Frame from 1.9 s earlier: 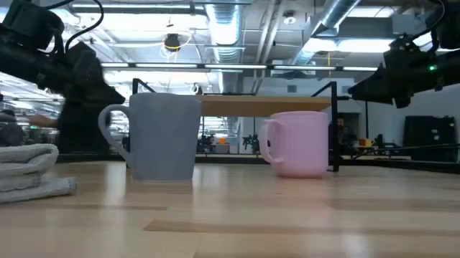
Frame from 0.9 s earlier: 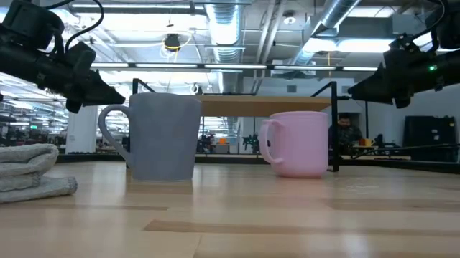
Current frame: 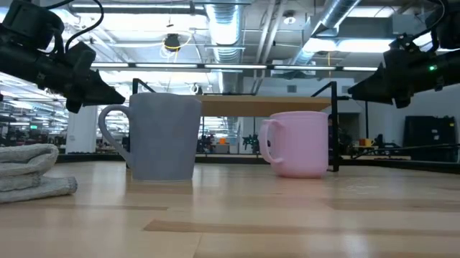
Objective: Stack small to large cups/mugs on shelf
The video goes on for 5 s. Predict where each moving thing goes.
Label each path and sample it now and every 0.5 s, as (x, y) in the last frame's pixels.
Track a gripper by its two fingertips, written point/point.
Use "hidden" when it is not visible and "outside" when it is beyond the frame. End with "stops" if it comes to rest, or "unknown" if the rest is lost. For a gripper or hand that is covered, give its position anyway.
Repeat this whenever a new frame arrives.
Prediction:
robot's right gripper: (348, 93)/(352, 98) (348, 93)/(352, 98) (348, 93)/(352, 98) (348, 93)/(352, 98) (346, 78)/(350, 89) (351, 31)/(352, 46) outside outside outside outside outside

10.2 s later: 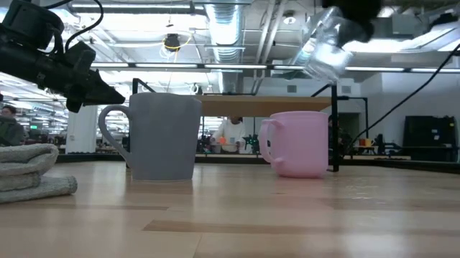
clear glass mug: (331, 47) (314, 48) (299, 61) (286, 73) (291, 80) stops
robot's right gripper: (333, 50)/(333, 51) (316, 51)/(316, 51) (297, 61)/(297, 61) (288, 73)/(288, 73) (293, 81)/(293, 81) (293, 81)/(293, 81) (293, 81)/(293, 81) (292, 80)/(293, 82) (293, 80)/(293, 83) (292, 79)/(293, 83) (278, 38)/(279, 44)

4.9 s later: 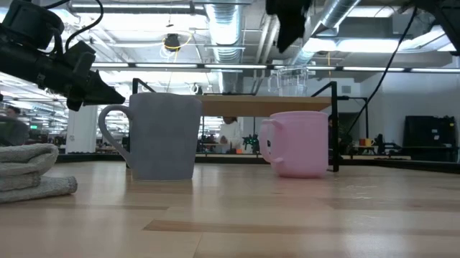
pink mug: (297, 144) (297, 144) (297, 144) (297, 144) (297, 144) (297, 144) (297, 143) (301, 137) (304, 131) (295, 98) (273, 63)
robot's right gripper: (277, 47)/(279, 52) (280, 2)/(278, 12) (271, 4)/(265, 18) (310, 27)/(297, 46) (337, 60)/(319, 74) (330, 99)/(311, 108) (333, 127)/(314, 133) (317, 126)/(316, 127) (323, 115)/(322, 116) (309, 78)/(309, 78) (284, 39)/(284, 40)

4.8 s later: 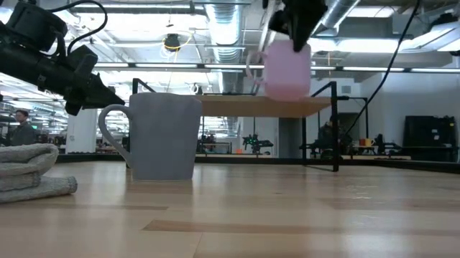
pink mug: (285, 70) (255, 52) (252, 59) (249, 67) (246, 75) (243, 75) stops
robot's right gripper: (297, 52)/(296, 52) (266, 36)/(266, 36) (258, 44)/(258, 44) (253, 59)/(253, 59) (251, 63)/(251, 63) (249, 64)/(249, 64) (248, 68)/(248, 69) (249, 68)/(247, 70) (247, 67)/(245, 68) (245, 53)/(244, 54) (258, 7)/(257, 11)

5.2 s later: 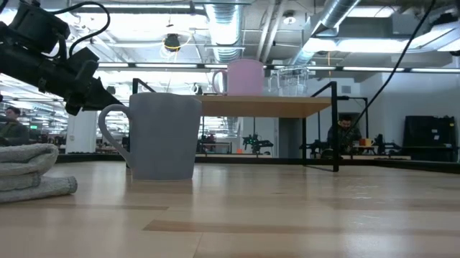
robot's left gripper: (122, 109)/(123, 108) (122, 109)/(123, 108) (122, 109)/(123, 108) (122, 109)/(123, 108) (122, 109)/(123, 108) (125, 105)/(126, 104) (129, 70)/(129, 69) (116, 38)/(116, 36) (129, 40)/(126, 26) (140, 36)/(135, 22) (157, 31)/(154, 19)
robot's right gripper: outside outside outside (335, 29)/(334, 30) (339, 49)/(338, 50) (350, 65)/(349, 67) (351, 69)/(350, 70) (347, 72)/(347, 73) stops

